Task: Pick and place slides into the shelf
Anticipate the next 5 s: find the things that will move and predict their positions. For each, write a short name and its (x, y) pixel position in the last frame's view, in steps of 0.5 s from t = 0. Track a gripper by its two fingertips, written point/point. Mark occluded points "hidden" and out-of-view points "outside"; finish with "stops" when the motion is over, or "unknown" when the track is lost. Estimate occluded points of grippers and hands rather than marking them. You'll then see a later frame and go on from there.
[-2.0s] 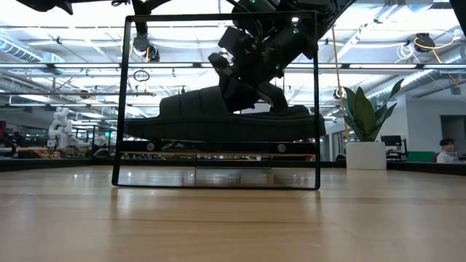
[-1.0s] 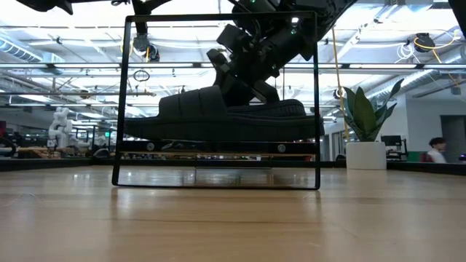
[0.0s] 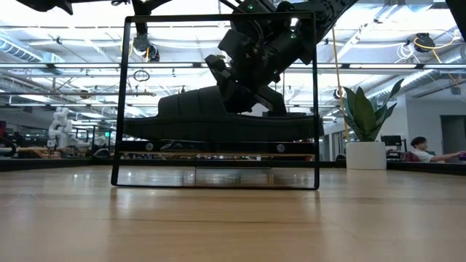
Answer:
robot's left gripper: outside outside outside outside outside outside outside outside outside outside (180, 10)/outside
robot's right gripper: (202, 118)/(201, 118) (202, 119)/(201, 118) (204, 121)/(200, 117) (205, 122)/(196, 113) (204, 121)/(194, 110) (212, 130)/(202, 120) (213, 126)/(203, 116) (222, 122)/(211, 112) (234, 116)/(223, 109) (264, 94)/(255, 93) (275, 64)/(275, 64)

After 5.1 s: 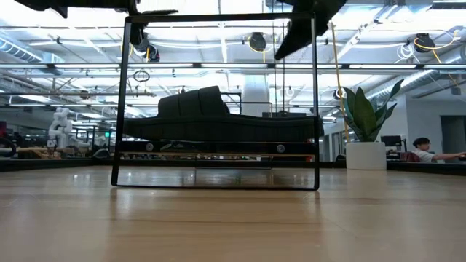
robot's left gripper: (178, 9)/outside outside outside (103, 23)/(102, 22) (109, 43)/(109, 42) (110, 67)/(110, 67) (110, 67)/(110, 67) (112, 69)/(112, 69) (109, 74)/(109, 74) stops
robot's right gripper: (274, 59)/(274, 59) (324, 21)/(324, 21) (353, 22)/(353, 22) (367, 23)/(367, 23) (359, 42)/(359, 42) (362, 55)/(362, 55) (374, 71)/(374, 71) (368, 80)/(368, 80) (371, 78)/(371, 78) stops

